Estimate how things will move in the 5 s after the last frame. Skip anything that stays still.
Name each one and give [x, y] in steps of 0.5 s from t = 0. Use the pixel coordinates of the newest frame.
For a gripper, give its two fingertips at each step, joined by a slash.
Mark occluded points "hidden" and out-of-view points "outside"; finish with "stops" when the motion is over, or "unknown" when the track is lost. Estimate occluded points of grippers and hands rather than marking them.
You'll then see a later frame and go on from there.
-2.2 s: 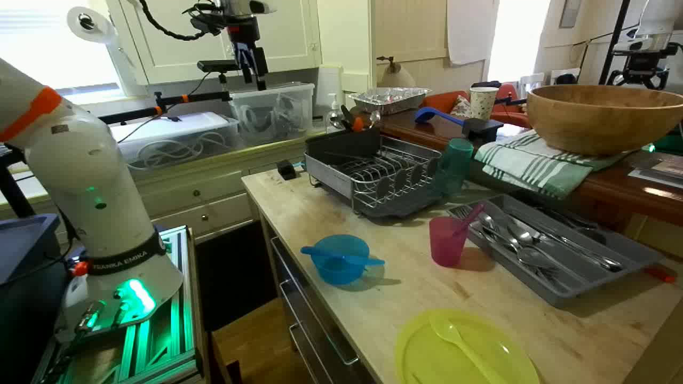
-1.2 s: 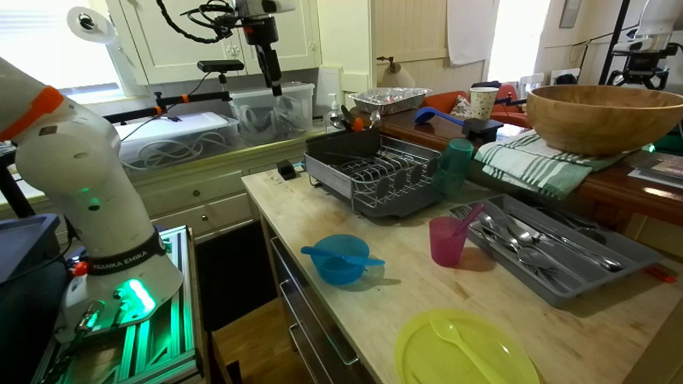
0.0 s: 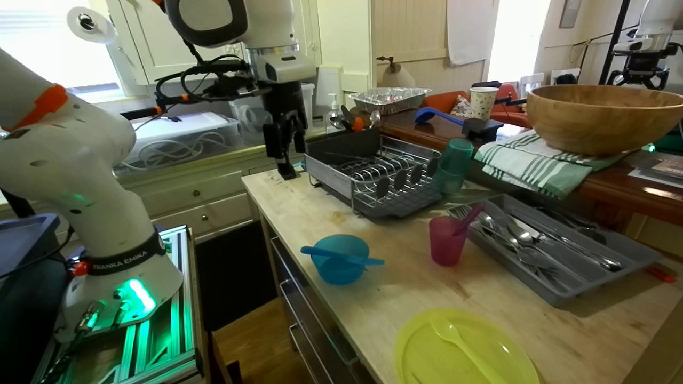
blue plastic knife: [343, 256] [343, 256] [343, 256] [343, 256] [343, 256] [343, 256] [343, 251] [345, 246] [351, 240] [346, 200] [328, 157]
blue plastic bowl: [340, 259] [340, 259] [340, 259] [340, 259] [340, 259] [340, 259] [347, 256] [355, 255] [361, 258] stops
gripper: [287, 173]/[300, 154] [286, 176]/[302, 157] [292, 206]/[308, 181] [311, 233]/[323, 206] [319, 255]/[332, 226] [321, 263]/[334, 235] [325, 260]/[331, 248] [328, 257]/[330, 253] [337, 250]/[338, 247] [333, 211]/[334, 208] [315, 164]/[315, 162]

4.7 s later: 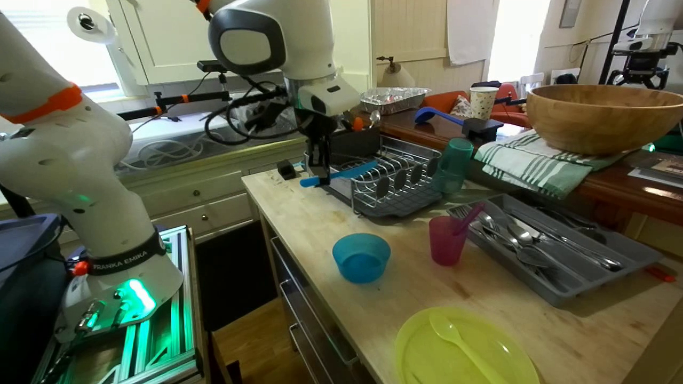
blue plastic knife: [339, 175] [317, 142] [308, 129] [305, 126] [307, 127] [307, 126] [305, 123] [309, 118] [316, 113] stops
gripper: [325, 185]/[326, 183] [305, 152]/[305, 150] [295, 136]/[293, 134] [302, 133]/[300, 132] [306, 132]/[304, 132] [307, 132]/[304, 132] [307, 127]/[303, 128] [311, 123]/[307, 124] [323, 112]/[320, 113] stops

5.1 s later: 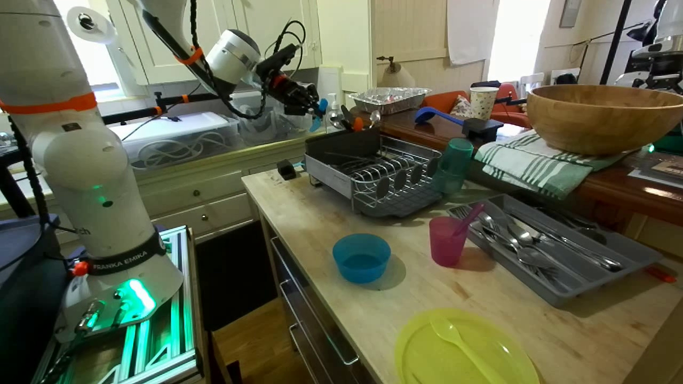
blue plastic knife: [319, 114] [319, 116] [321, 121] [322, 123] [320, 135] [319, 145] [317, 154] stops
gripper: [325, 111]/[323, 113] [325, 112]/[323, 114] [327, 117]/[326, 119] [328, 119]/[327, 121] [328, 112]/[322, 120] [329, 103]/[316, 118] [332, 89]/[310, 106] [341, 87]/[311, 104] [356, 106]/[320, 119] [358, 116]/[321, 126] [376, 127]/[344, 134]

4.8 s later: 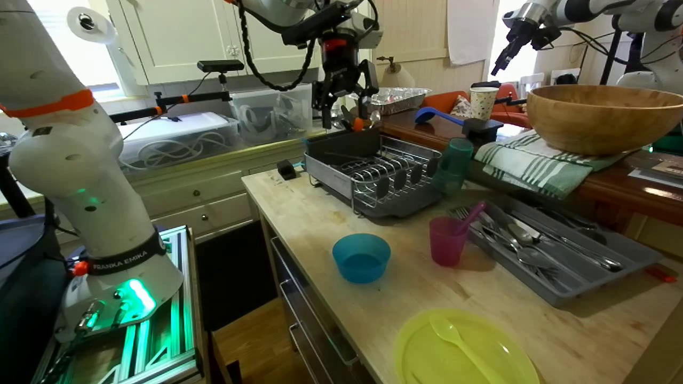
pink plastic utensil: [460, 229] [460, 229] [460, 229] [460, 229] [460, 229] [460, 229] [460, 230] [461, 232] [461, 233] [466, 223] [472, 210]
patterned paper cup: [482, 103] [482, 103] [482, 103] [482, 103] [482, 103] [482, 103] [487, 105] [495, 109] [504, 113] hidden hidden
gripper: [363, 118]/[329, 128] [396, 144]/[367, 144] [433, 165]/[410, 155] [465, 186]/[449, 169] [482, 200]/[467, 185] [480, 211]/[464, 198] [479, 213]/[462, 201] [483, 215]/[471, 208] [484, 216]/[478, 212] [488, 203]/[483, 200] [497, 187]/[492, 185]

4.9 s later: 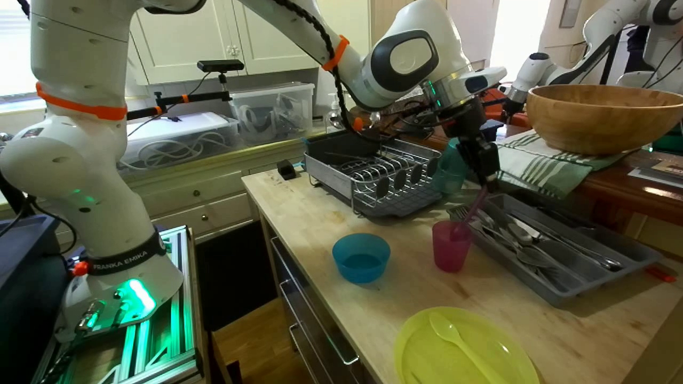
pink plastic utensil: [470, 214] [479, 198] [484, 180] [459, 153] [411, 128] [376, 119] [352, 115] [338, 115] [327, 115] [316, 116] [316, 124]
gripper: [495, 191]/[489, 188] [505, 176]/[499, 174] [513, 150]/[507, 149] [482, 122]/[477, 122] [427, 102]/[422, 102] [387, 96]/[381, 96] [361, 94]/[355, 94] [338, 94]/[332, 94] [327, 90]/[320, 90] [323, 98]/[316, 97] [326, 100]/[319, 99]

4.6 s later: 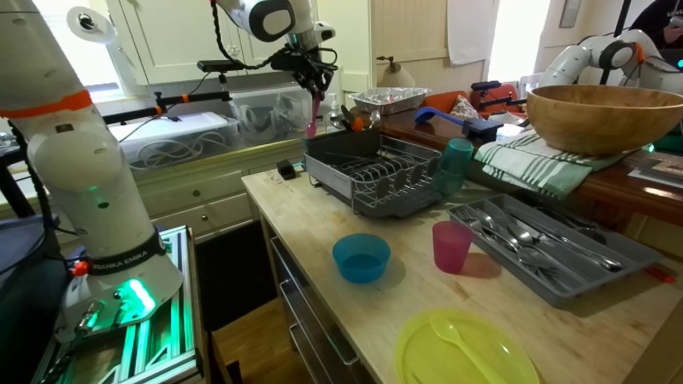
pink plastic utensil: [314, 116] [317, 126] [320, 136] [323, 145] stops
gripper: [323, 99]/[316, 99] [327, 100]/[320, 100] [329, 104]/[322, 104] [337, 103]/[316, 101] [354, 97]/[330, 98] [391, 95]/[366, 98] [408, 116]/[386, 115] [427, 161]/[414, 149] [429, 168]/[419, 155] [440, 205]/[446, 186] [458, 252]/[481, 224]

